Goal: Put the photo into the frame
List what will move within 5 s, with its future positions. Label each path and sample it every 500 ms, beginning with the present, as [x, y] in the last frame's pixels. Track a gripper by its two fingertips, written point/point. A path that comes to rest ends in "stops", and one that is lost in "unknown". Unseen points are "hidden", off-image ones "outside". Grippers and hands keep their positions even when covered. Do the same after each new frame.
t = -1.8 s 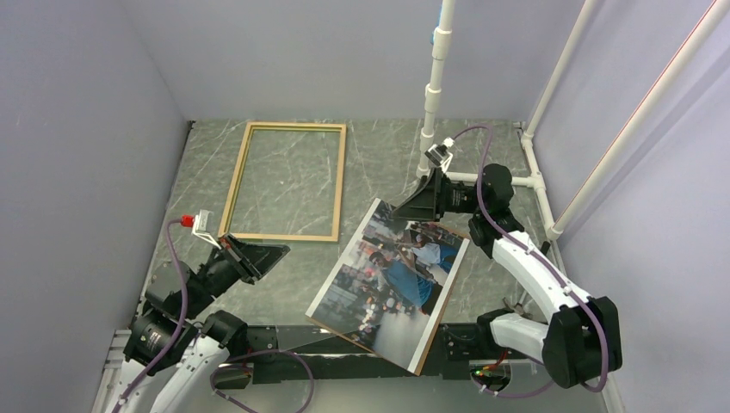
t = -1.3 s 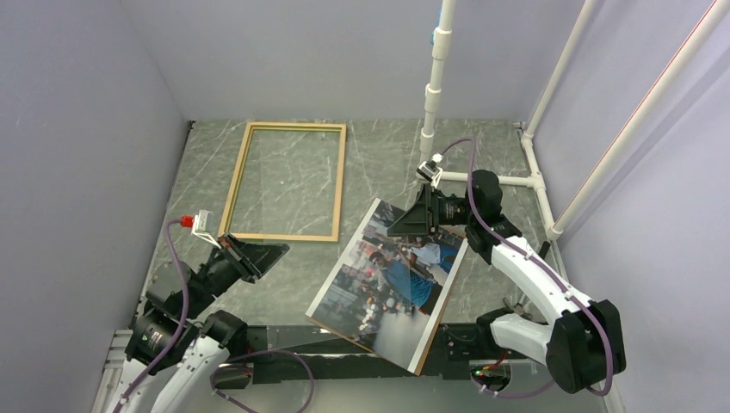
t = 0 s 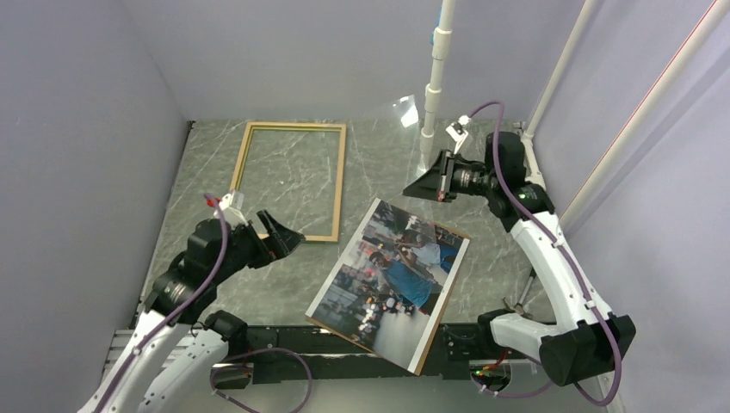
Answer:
wooden picture frame: [287, 181] [287, 181] [287, 181] [287, 181] [292, 181] [301, 183] [313, 186] [325, 191] [337, 195] [346, 197] [348, 197]
clear plastic sheet: [374, 173] [420, 178] [440, 183] [442, 188] [443, 188] [443, 187] [447, 184] [452, 186] [456, 186] [455, 187] [448, 185]
robot's left gripper: [278, 245]/[303, 236] [294, 241]/[323, 235] [337, 221]/[359, 223] [332, 230]/[347, 231] [337, 233]/[338, 234] [345, 232]/[346, 232] [360, 237]/[361, 237] [375, 241]/[375, 241] [391, 246]/[392, 246] [397, 246]/[425, 243] [356, 225]/[383, 217]
robot's right gripper: [404, 191]/[404, 191] [442, 195]/[442, 195] [455, 207]/[455, 207] [454, 211]/[455, 211] [453, 212]/[453, 212] [452, 212]/[452, 212] [467, 200]/[467, 200] [480, 194]/[480, 194] [485, 192]/[485, 192] [483, 192]/[484, 192] [476, 196]/[476, 196]

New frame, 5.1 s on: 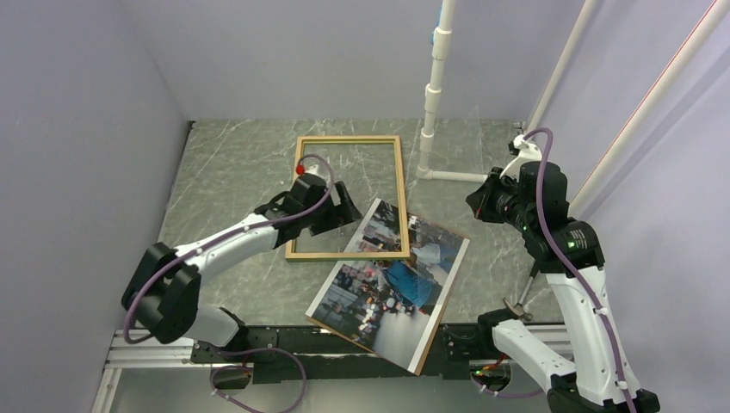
wooden picture frame: [348, 197] [348, 197] [348, 197] [348, 197] [350, 201] [354, 207] [358, 217] stops
clear plastic sheet: [446, 184] [438, 183] [432, 183] [431, 183] [426, 180] [422, 178] [419, 177] [415, 176] [406, 176] [392, 174] [378, 172]
robot's left gripper: [335, 225]/[361, 216] [276, 250]/[304, 241] [281, 256]/[299, 251] [281, 256]/[300, 251] [291, 257]/[298, 255] [303, 271]/[309, 270] [304, 280]/[310, 279] [293, 283]/[318, 279] [296, 250]/[325, 240] [294, 232]/[319, 217] [279, 259]/[308, 244]
robot's right gripper: [469, 198]/[469, 198] [456, 201]/[456, 201] [448, 203]/[448, 203] [446, 204]/[447, 204] [441, 201]/[441, 201] [437, 197]/[438, 197] [434, 195]/[435, 195] [432, 193]/[432, 193] [422, 194]/[422, 194] [410, 190]/[410, 190] [393, 172]/[394, 172]

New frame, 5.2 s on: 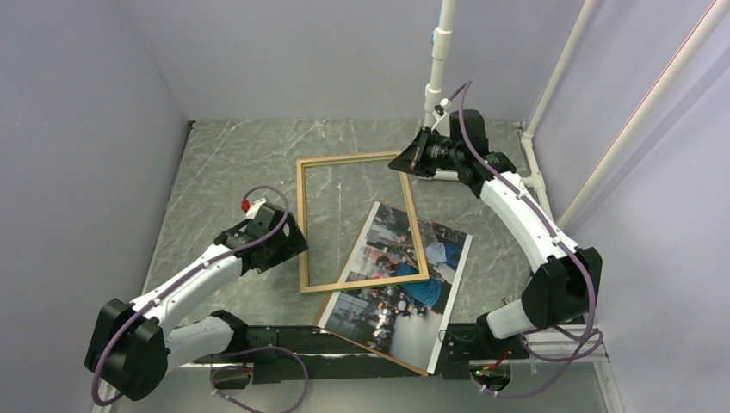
clear plastic sheet: [372, 171] [364, 170] [362, 171] [361, 174] [359, 185] [356, 192] [355, 195] stops
robot's left gripper: [275, 262]/[304, 247] [276, 266]/[296, 256] stops
robot's right gripper: [390, 164]/[391, 164] [384, 153]/[384, 153] [382, 152]/[382, 153] [381, 152]/[381, 152] [378, 165]/[378, 166] [372, 170]/[372, 171] [371, 174]/[372, 175] stops

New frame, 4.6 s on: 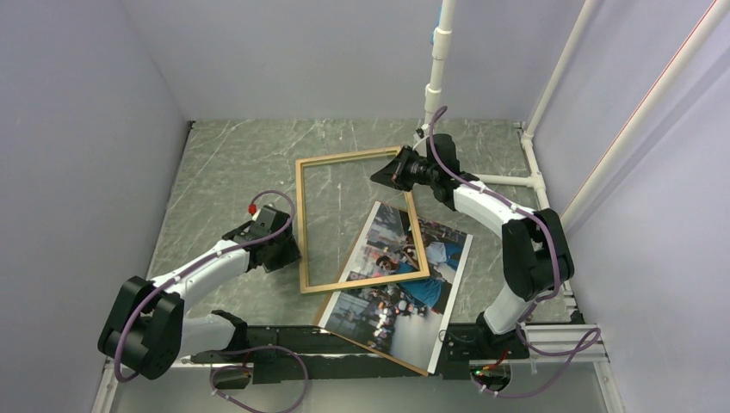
clear plastic sheet: [356, 200] [355, 201] [357, 203] [357, 207] [357, 211] [357, 215] stops
robot's right gripper: [371, 177]/[371, 178] [369, 177]/[370, 177] [374, 180]/[374, 181] [378, 190]/[378, 190] [377, 193]/[380, 194] [367, 198]/[384, 205] [368, 203]/[393, 210] [377, 206]/[405, 210] [380, 207]/[408, 211] [381, 204]/[410, 206] [384, 201]/[413, 203]

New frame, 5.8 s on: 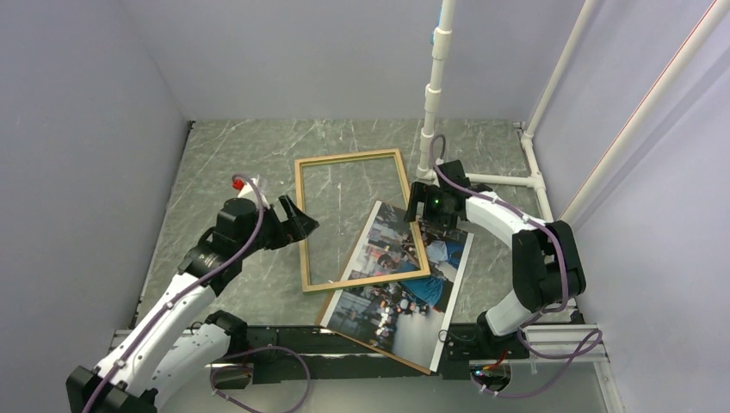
wooden picture frame: [358, 218] [358, 218] [356, 218] [351, 216] [332, 208] [314, 202] [306, 202] [299, 201] [292, 201] stops
clear plastic sheet: [358, 218] [358, 218] [356, 218] [351, 216] [332, 208] [314, 202] [306, 202] [299, 201] [292, 201] stops
robot's left gripper: [291, 231]/[317, 223] [306, 209]/[323, 209] [307, 209]/[323, 209] [307, 210]/[324, 209] [308, 211]/[325, 210] [308, 212]/[325, 211] [301, 217]/[320, 216] [300, 218]/[319, 216] [302, 220]/[321, 217] [316, 239]/[337, 231] [343, 243]/[371, 240]
robot's right gripper: [406, 219]/[433, 225] [413, 238]/[428, 241] [415, 242]/[420, 243] [412, 242]/[417, 243] [391, 233]/[395, 234] [366, 226]/[371, 227] [346, 231]/[350, 232] [337, 229]/[347, 231] [334, 219]/[359, 224] [382, 217]/[405, 227] [424, 225]/[451, 237]

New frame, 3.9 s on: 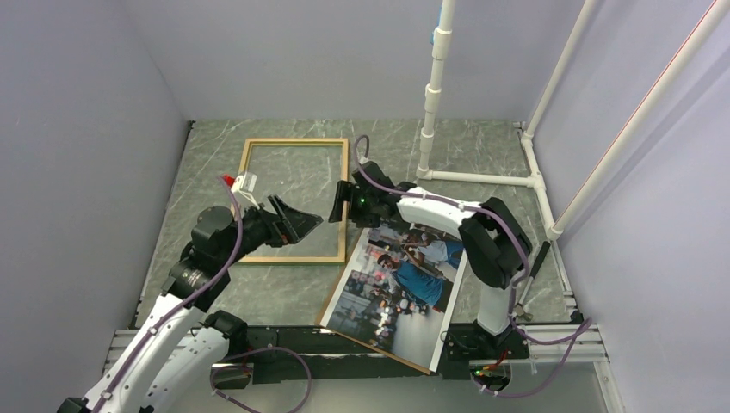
robot's left gripper: [301, 220]/[320, 217] [315, 236]/[336, 229] [338, 245]/[365, 240] [357, 250]/[388, 253] [353, 254]/[384, 257] stops
robot's right gripper: [331, 219]/[356, 224] [378, 218]/[401, 227] [420, 225]/[445, 236] [455, 243]/[483, 262] [446, 254]/[470, 275] [440, 251]/[461, 271] [449, 247]/[461, 258] [453, 249]/[461, 255] [453, 257]/[461, 263] [450, 263]/[459, 270] [445, 267]/[458, 279]

